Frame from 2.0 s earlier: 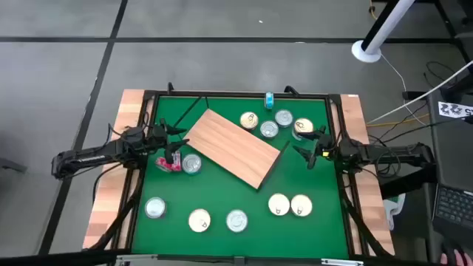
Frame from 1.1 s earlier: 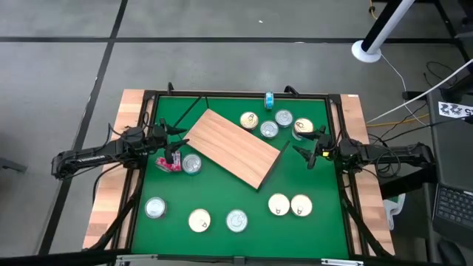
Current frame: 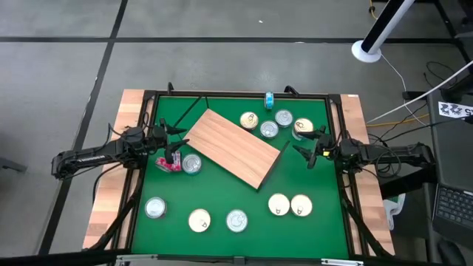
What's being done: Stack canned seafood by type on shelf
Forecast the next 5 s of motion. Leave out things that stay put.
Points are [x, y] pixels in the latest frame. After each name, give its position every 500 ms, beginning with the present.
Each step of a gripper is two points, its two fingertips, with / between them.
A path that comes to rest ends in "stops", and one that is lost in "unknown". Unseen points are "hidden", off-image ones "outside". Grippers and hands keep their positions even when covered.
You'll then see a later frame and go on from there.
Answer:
blue seafood can: [269, 100] [269, 100] [269, 100] [269, 100] [269, 100] [269, 100] [269, 100] [269, 100] [269, 100] [261, 93] [245, 95]
robot's right gripper: [293, 145]/[298, 133] [294, 141]/[300, 130] [295, 141]/[299, 129] [298, 117]/[306, 108] [280, 97]/[291, 91] [263, 96]/[274, 92] [265, 97]/[276, 93] [263, 102]/[274, 97] [266, 100]/[271, 98] [262, 93]/[266, 90] [244, 98]/[247, 94]

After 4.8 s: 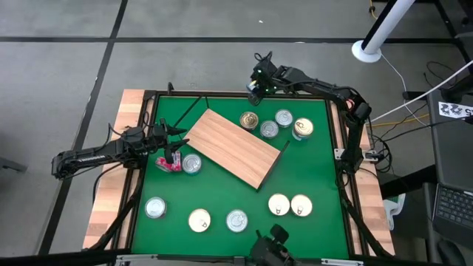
blue seafood can: [253, 88] [232, 105] [221, 113] [218, 116] [214, 119] [212, 122] stops
robot's left gripper: [188, 131]/[190, 140] [188, 131]/[190, 140] [188, 131]/[190, 140] [188, 131]/[190, 140] [188, 131]/[190, 140] [188, 131]/[190, 140] [188, 131]/[190, 140] [186, 129]/[186, 137] [186, 131]/[186, 140] [198, 136]/[199, 145] [196, 148]/[198, 157]
robot's right gripper: [252, 94]/[256, 90] [234, 111]/[236, 106] [218, 124]/[219, 118] [217, 125]/[218, 119] [218, 125]/[218, 120] [217, 130]/[217, 121] [216, 133]/[215, 123] [216, 136]/[216, 126] [221, 141]/[220, 130] [240, 135]/[239, 124] [269, 127]/[271, 116]

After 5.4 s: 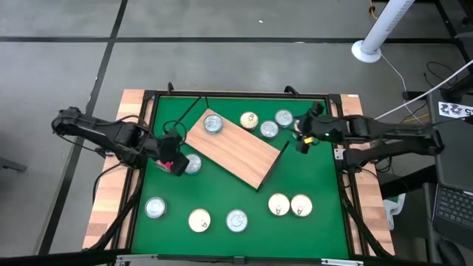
pink seafood can: [176, 160] hidden [176, 160] [176, 160] [176, 160] [176, 160] hidden hidden [215, 134] [213, 135] [208, 136]
robot's left gripper: [181, 159]/[188, 164] [169, 163]/[178, 166] [172, 164]/[181, 167] [170, 160]/[180, 161] [173, 162]/[182, 163] [175, 163]/[182, 164] [180, 162]/[185, 163] [185, 156]/[190, 159] [207, 144]/[211, 149] [211, 135]/[214, 141] [202, 142]/[203, 148]
robot's right gripper: [290, 128]/[294, 118] [297, 132]/[302, 122] [291, 139]/[294, 129] stops

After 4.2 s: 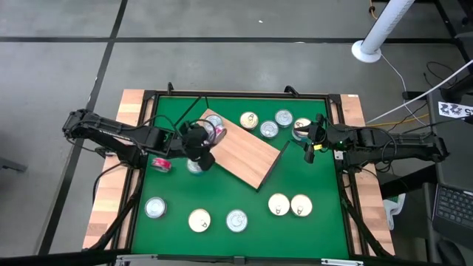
pink seafood can: [215, 134] [211, 135] [207, 137] [204, 138] stops
robot's left gripper: [212, 137]/[215, 143] [210, 140]/[212, 146] [199, 141]/[200, 147] [198, 139]/[198, 146] [197, 138]/[198, 149] [197, 145]/[198, 156] [180, 165]/[185, 176] [170, 179]/[180, 185] [165, 175]/[176, 182] [169, 163]/[172, 175] [159, 157]/[159, 169]

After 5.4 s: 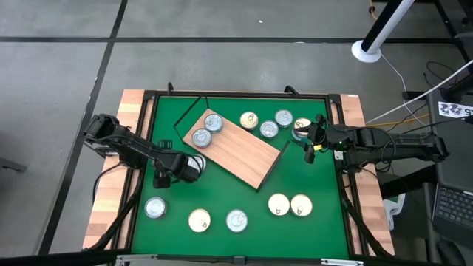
pink seafood can: hidden [160, 165] [159, 166] [155, 172] [156, 177] [157, 182] stops
robot's left gripper: [161, 157]/[160, 169] [167, 160]/[166, 172] [167, 161]/[166, 170] [165, 168]/[165, 169] [163, 169]/[165, 174] [159, 174]/[165, 182] [161, 171]/[167, 179] [158, 172]/[167, 176] [154, 182]/[164, 186] [154, 185]/[166, 189] [150, 184]/[164, 186]

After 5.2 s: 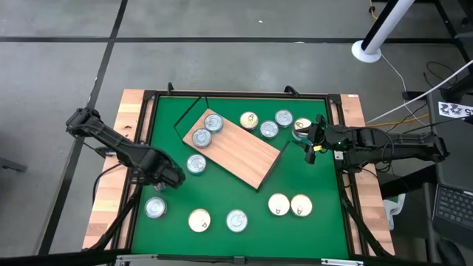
pink seafood can: [158, 183] [158, 183] hidden hidden [183, 165] [187, 149] [197, 138] stops
robot's left gripper: [151, 184]/[165, 184] [150, 184]/[163, 183] [159, 187]/[169, 187] [173, 185]/[180, 184] [189, 174]/[195, 172] [197, 153]/[201, 151] [206, 146]/[210, 142] stops

